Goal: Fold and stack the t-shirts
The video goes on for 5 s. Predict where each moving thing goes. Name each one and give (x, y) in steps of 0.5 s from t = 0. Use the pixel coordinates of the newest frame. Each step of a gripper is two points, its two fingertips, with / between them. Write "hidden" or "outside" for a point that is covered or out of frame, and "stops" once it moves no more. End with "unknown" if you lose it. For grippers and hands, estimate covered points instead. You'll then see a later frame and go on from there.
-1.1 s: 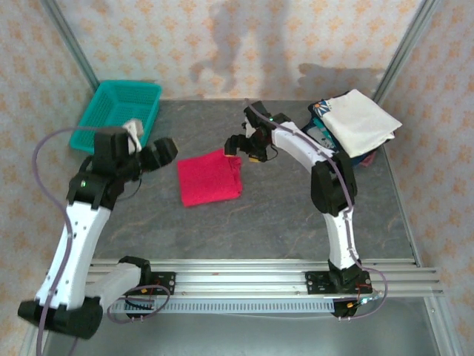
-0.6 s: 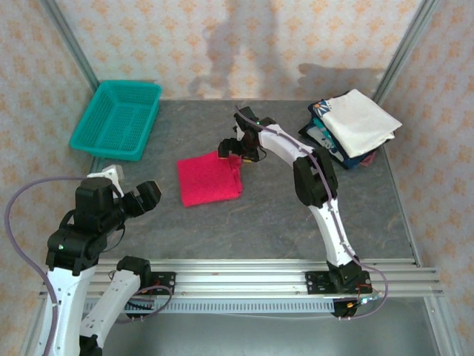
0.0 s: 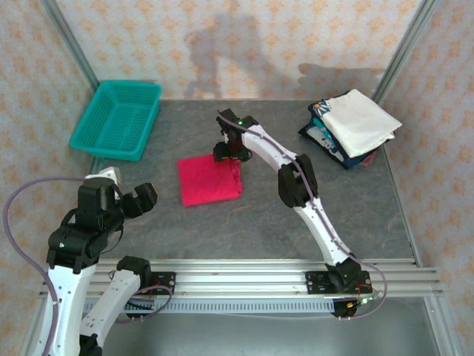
folded red t-shirt: (210, 178) (210, 179) (258, 131) (279, 109) (322, 88) (323, 80) (328, 76) (343, 109) (347, 120) (351, 125) (352, 125)
robot's left gripper: (123, 200)/(150, 189) (119, 197)/(147, 186) (128, 179)/(155, 169) (143, 148)/(169, 139) (151, 145)/(176, 137) (151, 148)/(176, 140) (150, 149)/(175, 141) (148, 150)/(174, 142) (146, 154)/(172, 146) (142, 155)/(169, 147) (134, 161)/(162, 152)
robot's right gripper: (219, 162)/(236, 160) (224, 162)/(224, 162) (252, 110)/(253, 110) (288, 86)/(289, 86) (322, 63)/(322, 64) (328, 56)/(328, 57) (342, 50)/(342, 51) (363, 85)/(363, 86) (377, 115)/(377, 115) (381, 114)/(386, 137) (370, 130)/(383, 155)

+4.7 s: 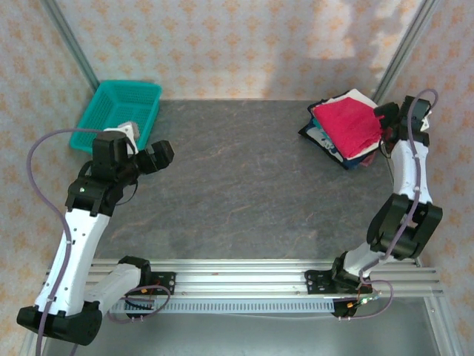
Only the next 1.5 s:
robot's left gripper: (140, 156)/(167, 147) (130, 181)/(158, 171) (118, 190)/(145, 179) (132, 175)/(158, 168)
robot's right gripper: (382, 114)/(391, 139) (339, 165)/(360, 183) (317, 174)/(341, 181) (326, 164)/(350, 172)

